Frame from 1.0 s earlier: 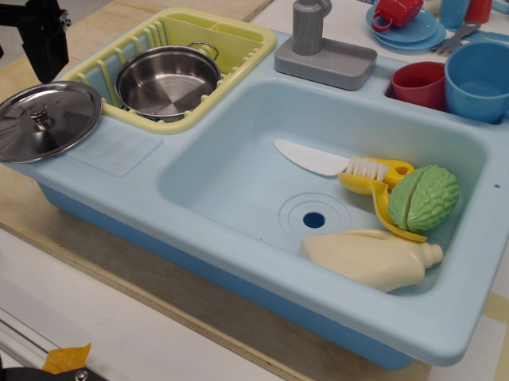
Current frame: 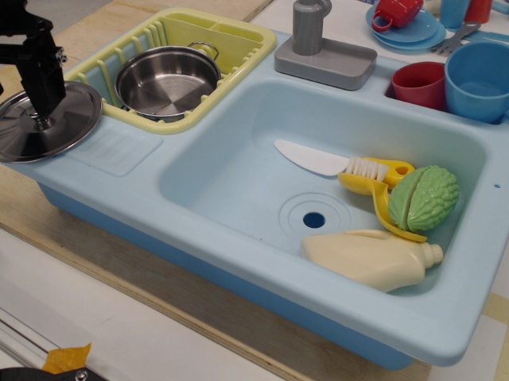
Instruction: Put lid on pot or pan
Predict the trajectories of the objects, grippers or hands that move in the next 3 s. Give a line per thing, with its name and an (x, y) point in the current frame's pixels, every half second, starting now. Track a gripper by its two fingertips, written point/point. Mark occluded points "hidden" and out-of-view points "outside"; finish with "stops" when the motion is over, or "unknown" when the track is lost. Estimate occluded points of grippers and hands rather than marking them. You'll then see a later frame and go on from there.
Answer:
steel lid: (44, 121) (44, 121) (42, 121) (68, 98) (93, 75) (127, 65) (157, 73)
black robot gripper: (45, 117)/(0, 94) (47, 127)/(4, 108) (40, 133)/(19, 125) (67, 112)/(48, 105) (93, 90)/(77, 84) (128, 80)/(113, 74) (158, 83)/(135, 77)

